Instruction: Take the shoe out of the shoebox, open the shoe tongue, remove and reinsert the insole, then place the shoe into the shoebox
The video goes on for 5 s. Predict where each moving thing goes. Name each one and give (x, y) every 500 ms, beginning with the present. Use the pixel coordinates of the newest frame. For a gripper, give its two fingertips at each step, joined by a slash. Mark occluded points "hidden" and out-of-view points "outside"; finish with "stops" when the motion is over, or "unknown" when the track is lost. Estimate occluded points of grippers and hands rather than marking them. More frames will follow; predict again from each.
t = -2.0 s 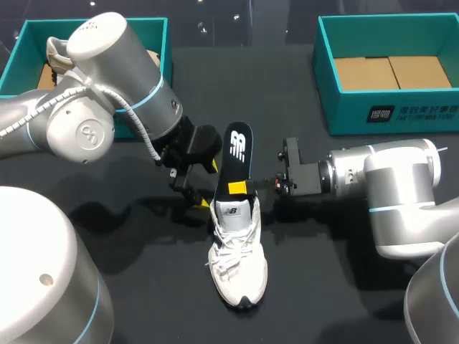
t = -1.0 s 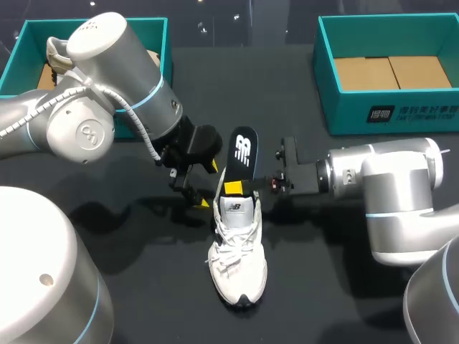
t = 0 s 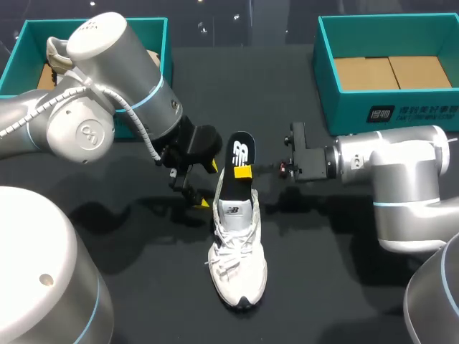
black insole with white logo: (237, 193) (236, 206) (235, 209) (235, 210) (235, 214) (235, 226) (236, 228) (237, 223) (237, 225) stops
robot's right gripper: (234, 173)/(234, 173) (229, 189)/(229, 189) (227, 191)/(228, 191) (233, 177)/(234, 176) (233, 178)/(233, 178) (233, 196)/(233, 196) (229, 192)/(232, 191) (228, 182)/(231, 180) (229, 181)/(229, 181) (230, 199)/(231, 200) (225, 190)/(229, 190)

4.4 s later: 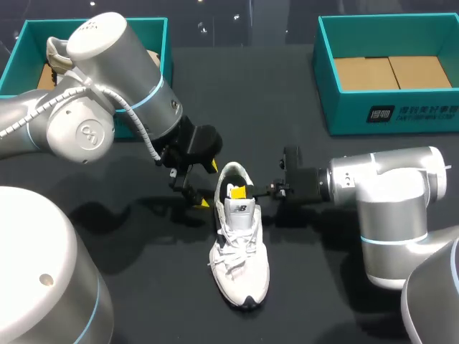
robot's right gripper: (231, 196)/(231, 196) (226, 194)/(229, 194) (227, 183)/(232, 182) (231, 185)/(232, 185) (228, 206)/(229, 206) (224, 192)/(230, 191) (226, 185)/(237, 182) (233, 191)/(234, 191) (231, 200)/(232, 200) (227, 190)/(237, 188) (234, 189)/(244, 187)

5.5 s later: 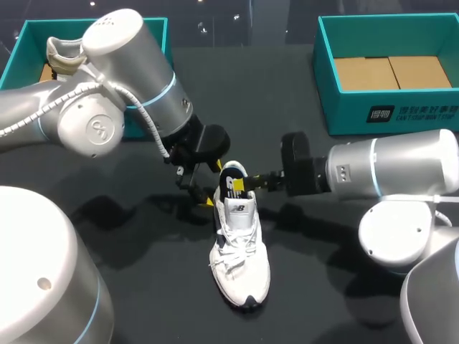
robot's left gripper: (217, 174)/(210, 205) (220, 175)/(212, 206) (224, 171)/(218, 201) (222, 170)/(217, 200) (224, 173)/(217, 204) (210, 170)/(200, 200) (184, 161)/(171, 191) (159, 154)/(143, 184) (135, 135)/(116, 165) (128, 124)/(108, 153) (128, 117)/(103, 145)
robot's right gripper: (233, 186)/(243, 184) (246, 185)/(255, 184) (262, 177)/(271, 177) (261, 177)/(270, 177) (259, 176)/(268, 176) (262, 178)/(271, 178) (276, 175)/(285, 176) (289, 163)/(301, 165) (297, 152)/(297, 153) (288, 151)/(289, 151) (260, 156)/(260, 156)

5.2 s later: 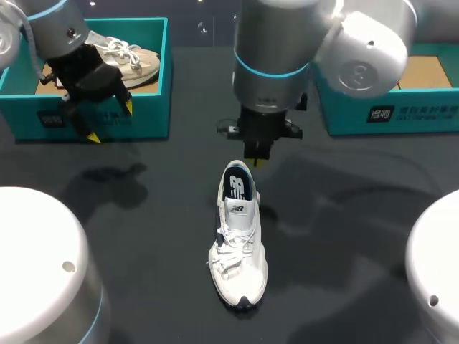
robot's right gripper: (253, 163)/(253, 163) (245, 161)/(245, 161) (239, 171)/(239, 171) (237, 176)/(237, 176) (235, 181)/(235, 181) (239, 192)/(239, 192) (243, 205)/(243, 205) (241, 190)/(241, 190) (243, 179)/(243, 179) (244, 193)/(244, 193) (241, 205)/(241, 205)

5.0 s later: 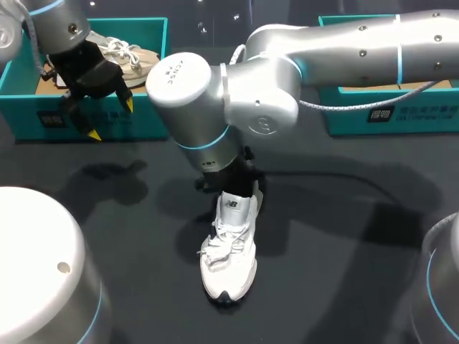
robot's right gripper: (241, 205)/(241, 205) (239, 191)/(239, 191) (251, 189)/(251, 189) (248, 199)/(248, 199) (242, 192)/(242, 192) (247, 181)/(247, 181) (240, 201)/(240, 200) (240, 216)/(240, 216) (237, 194)/(237, 194) (232, 192)/(236, 192) (226, 198)/(240, 198)

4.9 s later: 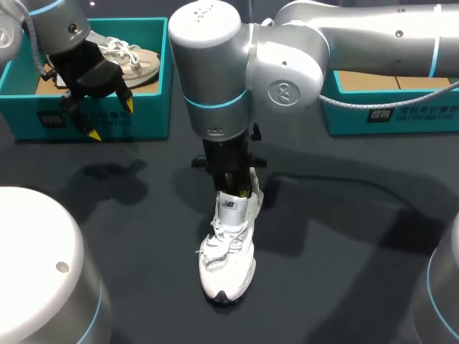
robot's right gripper: (229, 197)/(238, 197) (223, 200)/(243, 201) (216, 201)/(249, 202) (212, 204)/(251, 204) (211, 206)/(251, 206) (209, 207)/(250, 208) (208, 217)/(243, 217) (204, 239)/(231, 237) (210, 232)/(229, 229) (228, 211)/(238, 211) (232, 205)/(242, 206)

